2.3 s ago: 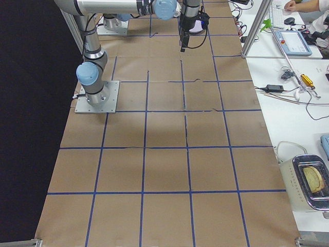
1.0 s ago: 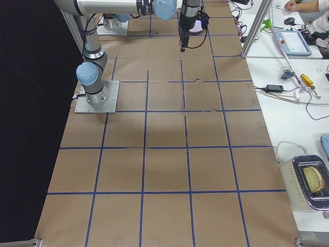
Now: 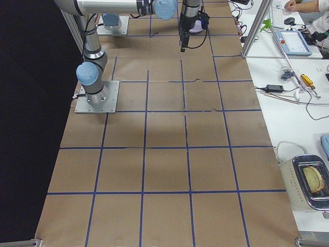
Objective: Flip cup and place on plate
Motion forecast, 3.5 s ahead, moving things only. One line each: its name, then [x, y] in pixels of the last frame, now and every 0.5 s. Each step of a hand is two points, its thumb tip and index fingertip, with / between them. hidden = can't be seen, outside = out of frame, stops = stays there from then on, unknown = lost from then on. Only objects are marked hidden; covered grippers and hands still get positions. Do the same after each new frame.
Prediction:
human hand: [288, 5]/[285, 7] [288, 5]/[285, 7] [288, 5]/[285, 7] [288, 5]/[285, 7] [287, 5]/[284, 7] [286, 5]/[283, 7] [281, 3]/[277, 5] [278, 3]/[273, 3]

